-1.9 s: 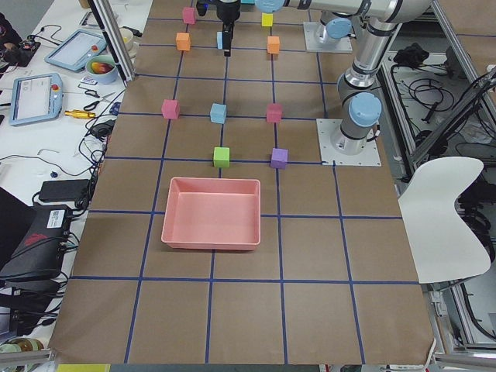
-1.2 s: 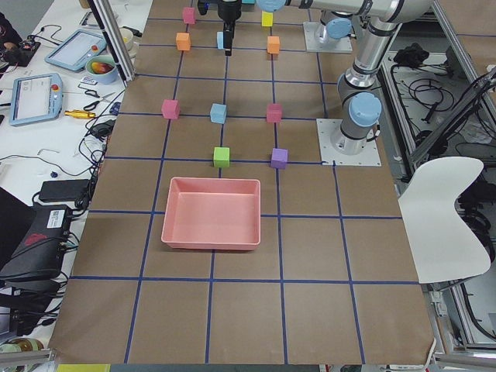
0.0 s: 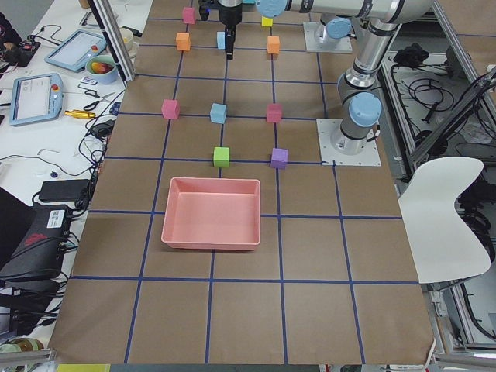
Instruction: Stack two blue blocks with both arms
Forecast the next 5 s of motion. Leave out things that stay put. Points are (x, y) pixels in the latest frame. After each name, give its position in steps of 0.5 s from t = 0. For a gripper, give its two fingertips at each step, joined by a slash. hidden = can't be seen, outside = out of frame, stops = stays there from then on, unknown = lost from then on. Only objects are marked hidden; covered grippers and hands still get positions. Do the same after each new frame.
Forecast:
light blue block: (222, 40) (222, 40) (222, 40) (222, 40) (222, 40) (222, 39) (220, 36) (209, 38) (201, 56) (201, 70) hidden
right gripper: (229, 59)/(229, 53) (223, 76)/(224, 69) (217, 93)/(218, 86) (214, 108)/(214, 101) (218, 116)/(218, 109) (216, 117)/(217, 109) (214, 118)/(215, 110) (214, 118)/(215, 111) (216, 118)/(217, 110) (218, 116)/(218, 109) (213, 112)/(213, 105)
left gripper: outside outside outside (218, 19)/(218, 14) (221, 35)/(221, 29) (220, 39)/(220, 33) (218, 40)/(218, 34) (207, 42)/(208, 36) (199, 59)/(200, 53) (200, 73)/(200, 68) (201, 75)/(201, 69)

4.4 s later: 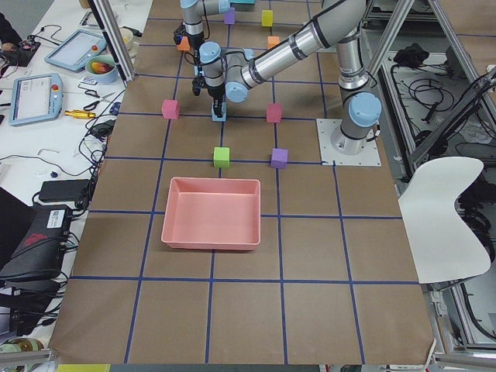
light blue block: (219, 112) (214, 108) (208, 104) (202, 100) (196, 82) (195, 72) (198, 67) (201, 63) stops
right gripper: (219, 117)/(219, 110) (214, 113)/(214, 106) (209, 109)/(209, 102) (203, 106)/(203, 99) (197, 87)/(197, 80) (196, 76)/(196, 70) (198, 71)/(198, 64) (201, 66)/(201, 60) (201, 66)/(201, 59) (201, 66)/(201, 59) (204, 63)/(204, 56)
left gripper: (200, 73)/(200, 67) (201, 74)/(201, 69) (201, 75)/(201, 68) (198, 55)/(198, 49) outside outside outside outside outside outside outside

